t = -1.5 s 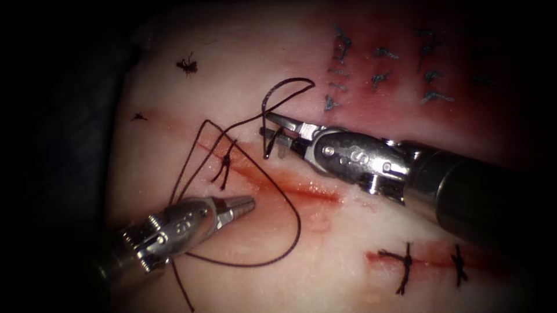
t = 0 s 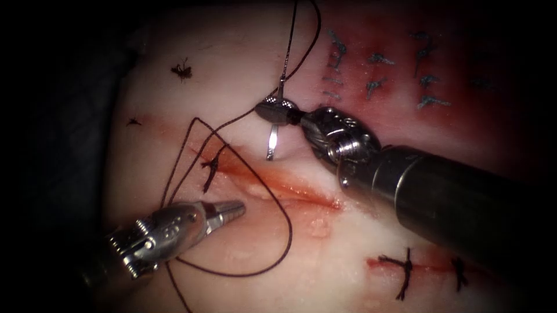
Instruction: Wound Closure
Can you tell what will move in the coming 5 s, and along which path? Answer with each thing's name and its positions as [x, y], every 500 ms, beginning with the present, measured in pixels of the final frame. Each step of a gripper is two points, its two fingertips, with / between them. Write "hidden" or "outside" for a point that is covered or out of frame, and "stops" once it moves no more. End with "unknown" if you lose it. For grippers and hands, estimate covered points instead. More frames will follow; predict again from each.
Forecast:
curved metal suture needle: [277, 120] [275, 125] [274, 129] [273, 138] [272, 148] [279, 156] [280, 169] [275, 180] [278, 170] [281, 157] [283, 158]
black suture thread: [236, 170] [235, 172] [235, 174] [234, 177] [233, 180] [236, 182] [238, 184] [237, 187] [237, 176] [238, 169] [238, 172]
right gripper: [256, 109]/[263, 102] [253, 115]/[259, 110] [250, 121]/[256, 118] [249, 131]/[254, 128] [247, 141]/[252, 139] [256, 148]/[261, 146] [258, 158]/[264, 156] [254, 167]/[260, 165] [247, 160]/[271, 140] [256, 132]/[282, 103] [264, 128]/[281, 109]

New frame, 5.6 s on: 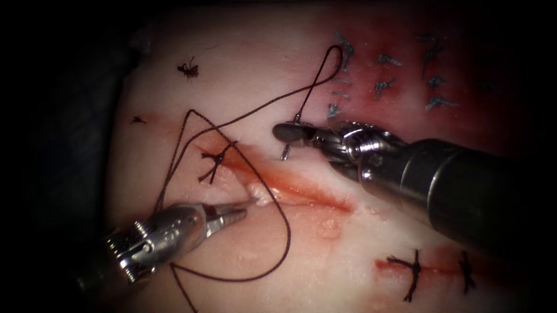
black suture thread: [238, 177] [237, 176] [237, 174] [237, 173] [239, 172] [239, 171] [219, 168] [201, 157] [192, 144] [184, 130] [183, 128]
left gripper: [245, 208]/[246, 214] [247, 200]/[248, 215] [249, 193]/[249, 216] [251, 191]/[253, 223] [254, 214]/[262, 252] [269, 239]/[281, 279] [241, 261]/[247, 283] [185, 262]/[185, 278] [132, 250]/[132, 275] [80, 238]/[79, 273] [137, 218]/[136, 257]
right gripper: [272, 131]/[278, 129] [285, 136]/[297, 126] [298, 141]/[316, 124] [309, 148]/[331, 125] [313, 167]/[334, 141] [316, 175]/[337, 148] [316, 176]/[337, 149] [314, 177]/[335, 150] [312, 179]/[333, 151] [310, 181]/[332, 153] [318, 186]/[336, 151]

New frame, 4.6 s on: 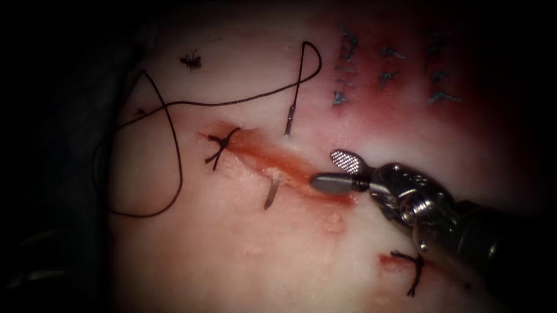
curved metal suture needle: [281, 158] [281, 158] [281, 158] [282, 160] [283, 161] [279, 169] [263, 189] [249, 201] [237, 212] [249, 170] [274, 154]
black suture thread: [183, 128] [183, 128] [183, 128] [183, 128] [183, 128] [181, 128] [180, 132] [175, 135] [170, 137] [179, 131] [186, 127]
left gripper: [70, 236]/[68, 272] [153, 213]/[153, 253] [237, 191]/[237, 234] [266, 188]/[265, 221] [280, 191]/[278, 210] [281, 189]/[280, 205] [257, 207]/[256, 222] [241, 223]/[238, 240] [229, 237]/[223, 257] [243, 206]/[239, 227] [269, 201]/[267, 219]
right gripper: [310, 182]/[332, 153] [321, 187]/[338, 151] [331, 192]/[343, 148] [332, 198]/[343, 152] [330, 203]/[342, 156] [328, 208]/[340, 160] [320, 216]/[332, 168] [308, 210]/[325, 163] [295, 199]/[317, 155] [304, 190]/[325, 154] [312, 177]/[331, 152]

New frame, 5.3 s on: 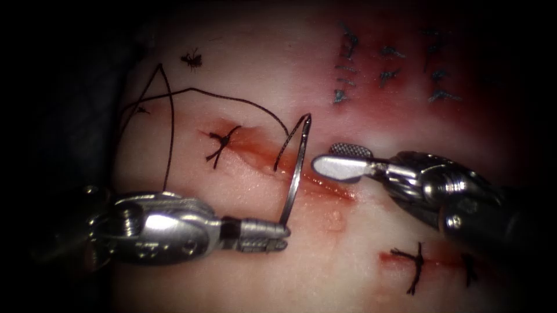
curved metal suture needle: [295, 179] [295, 177] [305, 183] [314, 187] [314, 184] [315, 182] [312, 166] [300, 152] [287, 153] [279, 159] [275, 161]
black suture thread: [185, 128] [186, 128] [187, 128] [188, 128] [188, 127] [189, 127] [188, 126] [185, 127] [181, 128] [176, 129] [174, 129]
left gripper: [290, 231]/[286, 245] [290, 230]/[287, 244] [292, 224]/[291, 252] [284, 205]/[286, 247] [277, 188]/[278, 215] [270, 171]/[269, 184] [268, 167]/[265, 173] [270, 174]/[264, 181] [269, 178]/[261, 189] [266, 177]/[257, 195] [261, 187]/[253, 209]
right gripper: [312, 165]/[329, 150] [281, 169]/[298, 155] [276, 172]/[289, 163] [288, 166]/[293, 162] [289, 160]/[295, 153] [290, 154]/[296, 144] [289, 135]/[296, 122] [280, 118]/[290, 103] [272, 118]/[282, 102] [267, 124]/[276, 107] [263, 125]/[272, 109]

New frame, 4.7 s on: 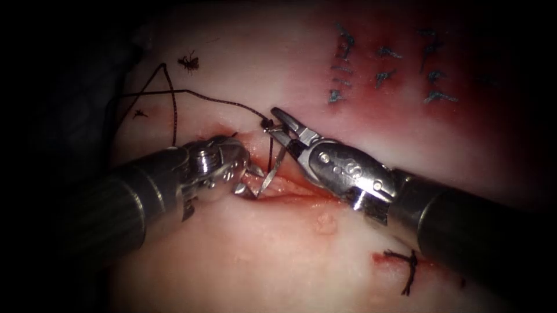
curved metal suture needle: [276, 162] [275, 160] [274, 158] [273, 156] [273, 154] [266, 156] [263, 163] [264, 165] [260, 169] [249, 178] [243, 182]
left gripper: [265, 177]/[256, 197] [258, 194]/[252, 217] [251, 211]/[247, 236] [245, 229]/[243, 256] [252, 220]/[249, 245] [248, 219]/[246, 243] [237, 221]/[235, 244] [236, 225]/[235, 249] [231, 224]/[231, 246] [226, 223]/[230, 243] [223, 224]/[227, 244]
right gripper: [265, 126]/[273, 110] [262, 124]/[271, 108] [259, 122]/[269, 107] [256, 120]/[266, 106] [257, 115]/[268, 101] [251, 112]/[261, 99] [246, 124]/[258, 113] [252, 123]/[264, 113] [245, 131]/[258, 123] [233, 142]/[249, 131] [226, 143]/[244, 134]

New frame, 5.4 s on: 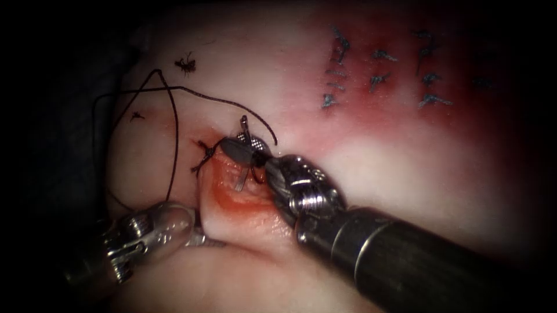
curved metal suture needle: [238, 184] [236, 185] [225, 192] [215, 201] [234, 192] [258, 176] [262, 172] [267, 172] [265, 176] [255, 186] [244, 196]
black suture thread: [165, 133] [164, 134] [163, 135] [167, 134] [177, 130] [186, 124] [188, 122] [189, 122] [189, 123] [187, 125] [185, 127]
left gripper: [220, 224]/[225, 244] [218, 224]/[222, 244] [216, 224]/[220, 243] [209, 220]/[211, 243] [210, 216]/[205, 248] [232, 211]/[219, 250] [237, 201]/[223, 238] [253, 195]/[240, 232] [258, 195]/[248, 229] [248, 203]/[240, 230] [237, 212]/[233, 231]
right gripper: [221, 144]/[239, 136] [217, 148]/[236, 139] [206, 159]/[222, 152] [193, 170]/[209, 163] [208, 168]/[231, 156] [247, 175]/[272, 159] [290, 186]/[311, 169] [301, 191]/[320, 174] [302, 196]/[320, 175] [303, 206]/[318, 175] [304, 215]/[316, 175]

